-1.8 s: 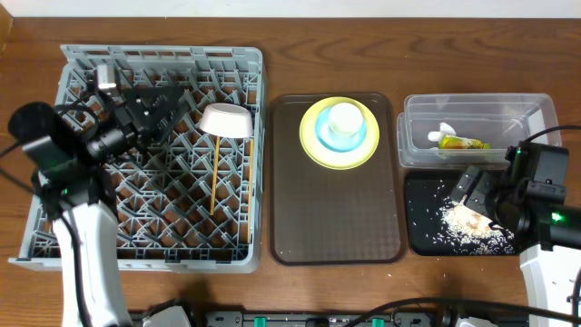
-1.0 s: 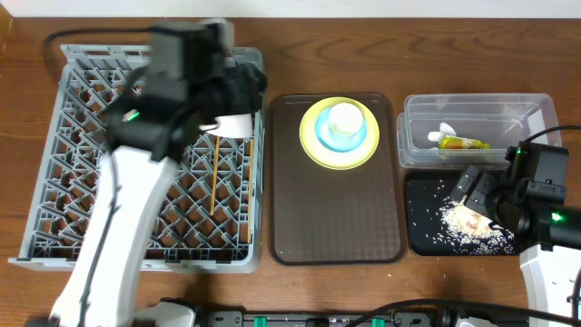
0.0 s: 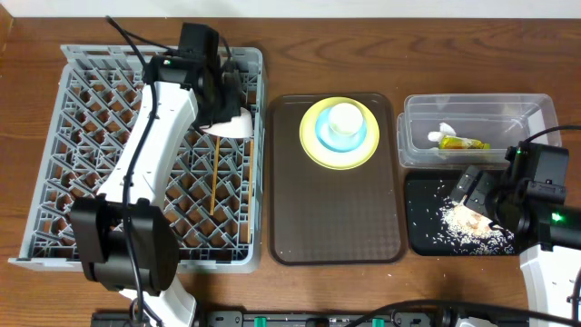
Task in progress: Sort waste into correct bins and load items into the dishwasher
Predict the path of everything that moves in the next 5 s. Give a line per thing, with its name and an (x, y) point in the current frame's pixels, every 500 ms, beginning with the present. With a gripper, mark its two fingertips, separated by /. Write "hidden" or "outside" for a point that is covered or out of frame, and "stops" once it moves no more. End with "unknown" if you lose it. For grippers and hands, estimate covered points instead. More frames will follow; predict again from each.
white cup: (345, 121) (345, 121) (345, 121) (345, 121) (345, 121) hidden hidden hidden hidden hidden (263, 168)
left gripper: (232, 91)/(229, 116) (240, 93)/(237, 119) (247, 96)/(246, 121) (254, 98)/(254, 124) (330, 102)/(332, 134) (336, 109)/(362, 139) (332, 112)/(360, 140) (333, 114)/(355, 138) (323, 123)/(339, 141) (297, 140)/(305, 152) (270, 157)/(272, 163)

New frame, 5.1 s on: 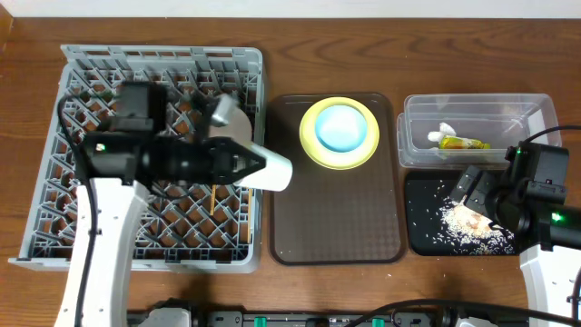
white cup: (263, 168) (240, 182) (227, 182) (216, 193) (218, 192) (218, 192) (216, 192) (211, 194) (206, 196) stops
left gripper: (265, 160)/(265, 165) (233, 170)/(233, 174) (218, 166)/(218, 171) (205, 174)/(202, 187) (179, 167)/(171, 190) (173, 169)/(164, 184) (186, 173)/(180, 183) (189, 179)/(184, 187) (193, 184)/(189, 190) (200, 181)/(198, 193) (209, 175)/(209, 195)

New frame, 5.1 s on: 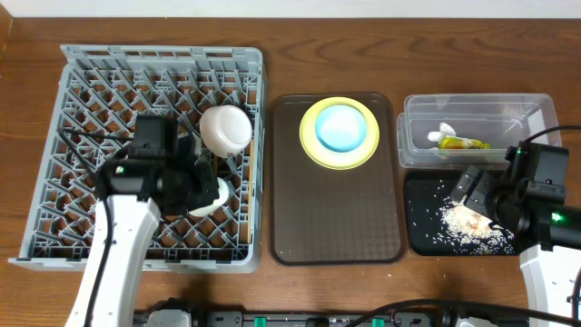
left gripper: (211, 174)/(211, 195) (205, 171)/(205, 191) (205, 169)/(205, 189) (214, 165)/(214, 182) (230, 160)/(229, 171) (227, 164)/(226, 176) (210, 175)/(210, 193) (237, 143)/(235, 161) (313, 111)/(312, 132) (352, 113)/(358, 132) (356, 120)/(368, 135)

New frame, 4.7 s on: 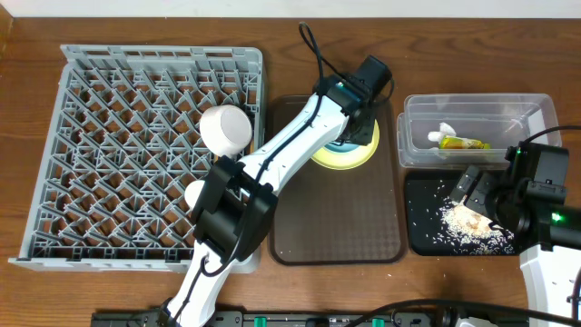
light blue bowl: (340, 128) hidden (340, 128) (340, 128) (330, 135) (317, 109) (236, 66) (209, 69) (207, 83) (197, 94) (187, 105)
left gripper: (352, 118)/(361, 134) (358, 121)/(373, 136) (357, 128)/(376, 142) (350, 136)/(369, 151) (347, 144)/(354, 152) (338, 118)/(345, 125) (252, 45)/(254, 52) (212, 45)/(212, 50) (205, 58)/(203, 64) (177, 69)/(175, 85) (149, 81)/(146, 106)

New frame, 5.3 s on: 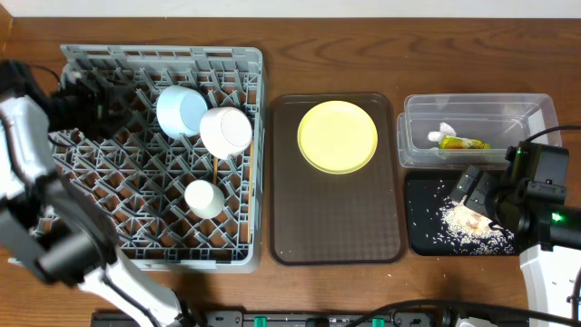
yellow plate: (337, 137) (337, 137) (337, 137) (337, 137) (333, 140) (323, 147) (313, 154) (309, 157) (309, 158) (308, 161) (315, 169)
left gripper: (133, 87)/(129, 118) (231, 91)/(229, 115) (310, 112)/(317, 134) (348, 138)/(365, 158) (346, 149)/(363, 165) (342, 153)/(358, 167) (339, 157)/(353, 170) (338, 160)/(347, 169) (338, 161)/(346, 170) (336, 165)/(345, 173) (331, 150)/(348, 171)

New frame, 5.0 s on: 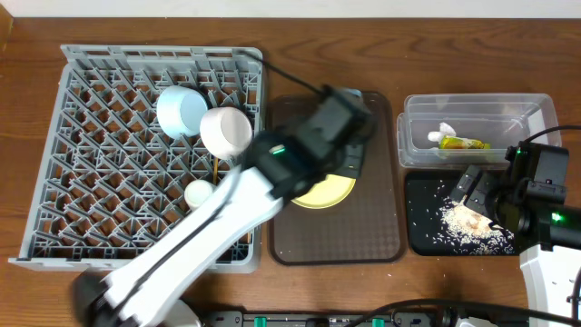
left gripper: (331, 150)/(348, 171) (274, 134)/(274, 158) (301, 145)/(303, 169) (311, 154)/(319, 176) (321, 162)/(335, 182) (326, 154)/(341, 174) (327, 159)/(344, 178) (341, 169)/(359, 185) (344, 176)/(362, 191) (346, 182)/(356, 191) (341, 158)/(356, 174)

